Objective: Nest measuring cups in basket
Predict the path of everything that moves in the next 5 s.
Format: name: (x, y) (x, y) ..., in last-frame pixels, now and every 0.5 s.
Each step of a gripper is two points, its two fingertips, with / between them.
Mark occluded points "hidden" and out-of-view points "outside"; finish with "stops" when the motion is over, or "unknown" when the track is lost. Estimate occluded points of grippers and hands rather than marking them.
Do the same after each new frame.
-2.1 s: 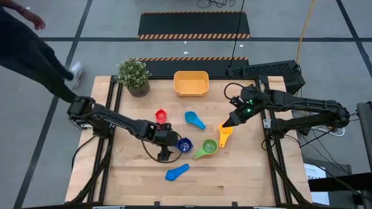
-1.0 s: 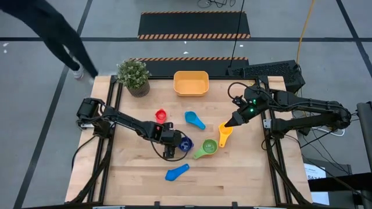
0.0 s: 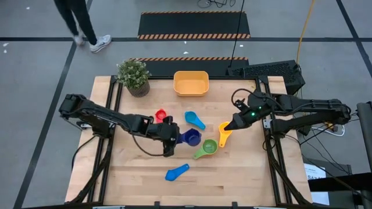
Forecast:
dark blue measuring cup: (189, 138) (202, 138) (214, 147) (209, 144) (208, 145) (208, 147) stops
robot's left gripper: (182, 136)/(182, 142) (193, 137)/(195, 144) (206, 149)/(208, 155) (199, 144)/(203, 149) (200, 149)/(204, 153) (200, 150)/(204, 155) (198, 148)/(205, 154) (197, 157)/(206, 163) (197, 148)/(206, 153) (190, 147)/(198, 154) (193, 151)/(204, 158)
robot's right gripper: (225, 129)/(227, 129) (233, 127)/(235, 126) (246, 130)/(247, 128) (248, 130)/(249, 127) stops

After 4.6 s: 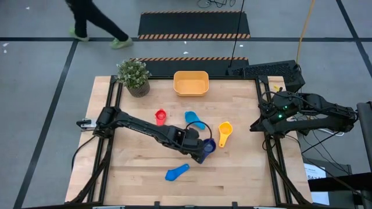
dark blue measuring cup: (207, 149) (207, 149) (206, 149) (206, 148) (206, 147) (205, 144) (201, 142) (199, 141) stops
robot's left gripper: (190, 147)/(199, 153) (192, 151)/(204, 159) (191, 151)/(203, 160) (193, 151)/(205, 160) (195, 150)/(201, 156) (193, 148)/(196, 153) (185, 146)/(186, 150) (182, 140)/(184, 149) (177, 133)/(184, 147) (171, 126)/(181, 134) (173, 120)/(181, 127)
robot's right gripper: (250, 131)/(250, 128) (249, 129)/(250, 126) (248, 129)/(249, 126) (248, 130)/(249, 127) (248, 130)/(249, 127) (247, 128)/(249, 125) (246, 123)/(248, 120) (244, 119)/(246, 116) (247, 123)/(251, 121) (241, 130)/(246, 127) (225, 130)/(230, 126)

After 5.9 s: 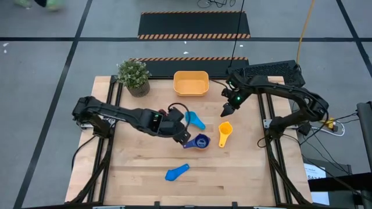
yellow measuring cup: (225, 133) (225, 133) (225, 133) (225, 133) (225, 133) (225, 132) (227, 133) (226, 132) (229, 132) (228, 129) (222, 120)
robot's left gripper: (180, 122)/(187, 129) (182, 121)/(188, 128) (181, 120)/(187, 128) (181, 120)/(187, 128) (175, 120)/(182, 127) (165, 117)/(173, 123) (163, 118)/(171, 124) (165, 115)/(174, 119) (169, 123)/(178, 127) (175, 123)/(183, 126) (180, 114)/(187, 120)
robot's right gripper: (221, 116)/(224, 113) (224, 119)/(226, 116) (227, 124)/(228, 120) (228, 126)/(229, 124) (228, 125)/(228, 125) (228, 125)/(228, 125) (230, 125)/(230, 125) (229, 125)/(229, 124) (232, 126)/(233, 126) (231, 124)/(231, 124) (228, 115)/(228, 115)

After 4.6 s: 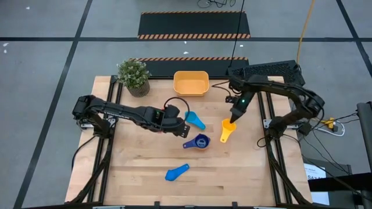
yellow measuring cup: (227, 129) (221, 117) (215, 111) (212, 109) (210, 108) (208, 107) (208, 108) (208, 109) (208, 110) (207, 111) (204, 116)
teal measuring cup: (194, 120) (194, 120) (194, 120) (194, 120) (194, 120) (194, 120) (194, 120) (194, 120) (194, 120) (193, 118) (187, 112)
robot's left gripper: (176, 121)/(184, 125) (182, 112)/(188, 119) (186, 106)/(191, 116) (190, 104)/(194, 120) (196, 106)/(201, 122) (199, 102)/(205, 116) (200, 107)/(203, 116) (201, 109)/(203, 115) (202, 108)/(205, 116) (202, 110)/(205, 116) (204, 119)/(205, 119)
robot's right gripper: (231, 123)/(231, 122) (227, 113)/(228, 113) (224, 108)/(224, 108) (219, 109)/(219, 109) (218, 108)/(219, 108) (216, 106)/(217, 106) stops

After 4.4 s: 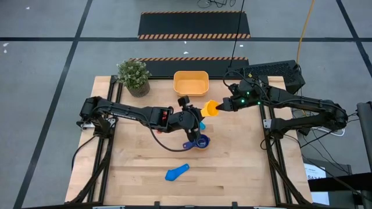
yellow measuring cup: (208, 110) (205, 115) (201, 121) (198, 125) (198, 125) (198, 125) (197, 129) (196, 122) (204, 110) (203, 111) (202, 113)
teal measuring cup: (194, 120) (189, 113) (183, 106) (178, 101) stops
robot's left gripper: (202, 109)/(205, 116) (204, 117)/(205, 118) (189, 123)/(189, 124) (188, 128)/(189, 128) (189, 144)/(189, 144) (189, 145)/(189, 145) (189, 144)/(189, 145) (190, 143)/(190, 144) (205, 121)/(210, 131) (209, 104)/(214, 119) (204, 102)/(209, 117)
robot's right gripper: (216, 108)/(217, 108) (215, 108)/(218, 108) (219, 115)/(223, 114) (210, 122)/(213, 118) (207, 117)/(212, 114) (205, 119)/(209, 117) (206, 123)/(206, 123) (206, 115)/(206, 115) (218, 107)/(218, 107) (217, 110)/(217, 110) (216, 111)/(216, 111)

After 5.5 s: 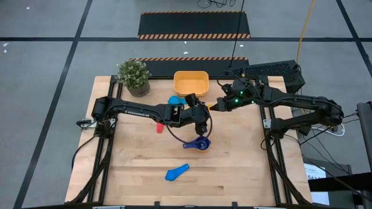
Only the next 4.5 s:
yellow measuring cup: (198, 111) (198, 112) (198, 113) (201, 114) (205, 107) (203, 80) (202, 69) stops
robot's left gripper: (205, 102)/(209, 115) (207, 107)/(209, 113) (208, 107)/(210, 113) (210, 112)/(212, 118) (215, 99)/(218, 106) (206, 62)/(210, 67) (203, 52)/(206, 58) (203, 52)/(206, 58) (206, 53)/(208, 59) (206, 54)/(210, 60)
robot's right gripper: (210, 110)/(210, 110) (210, 110)/(210, 110) (211, 110)/(211, 110) (214, 106)/(215, 106) (222, 97)/(223, 98) (224, 88)/(221, 93) (222, 77)/(215, 85) (216, 79)/(209, 87) (213, 81)/(208, 87) (212, 81)/(207, 86)

